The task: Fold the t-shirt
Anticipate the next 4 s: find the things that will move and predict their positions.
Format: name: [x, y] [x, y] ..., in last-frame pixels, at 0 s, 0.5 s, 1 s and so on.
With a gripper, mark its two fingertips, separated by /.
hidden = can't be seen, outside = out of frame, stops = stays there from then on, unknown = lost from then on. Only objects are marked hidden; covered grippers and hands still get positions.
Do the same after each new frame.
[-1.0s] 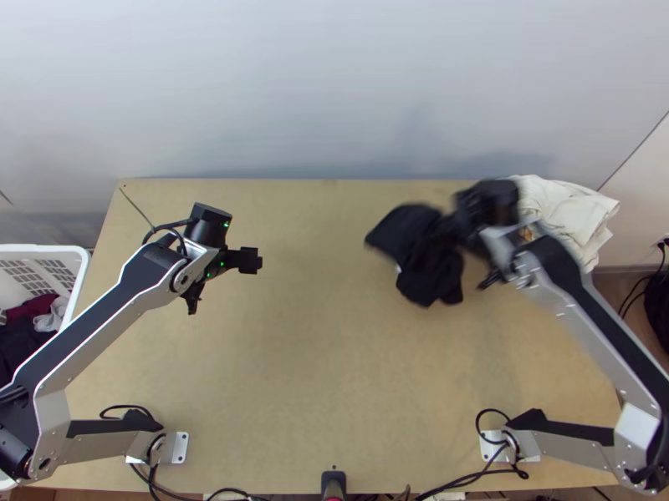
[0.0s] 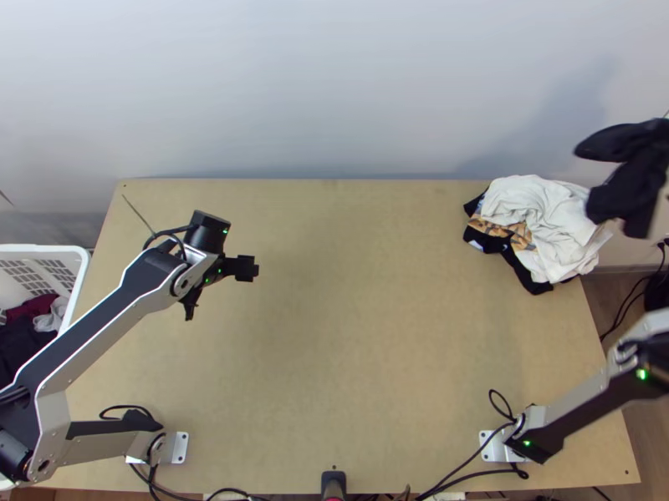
black t-shirt: [631, 172] [574, 182] [555, 197] [550, 203] [556, 199] stops
robot's left gripper: [207, 261]/[245, 263] [195, 262]/[234, 263] [195, 261]/[233, 262] [194, 258]/[233, 258] [151, 247]/[194, 244] [110, 281]/[154, 274] [103, 309]/[147, 301] [116, 312]/[157, 304] [119, 314]/[159, 305]
robot's right gripper: [662, 127]/[663, 128] [561, 148]/[563, 149] [552, 193]/[554, 193] [527, 205]/[556, 217] [543, 185]/[584, 197] [503, 261]/[548, 264] [506, 298]/[552, 304] [508, 302]/[552, 310] [509, 302]/[552, 312]

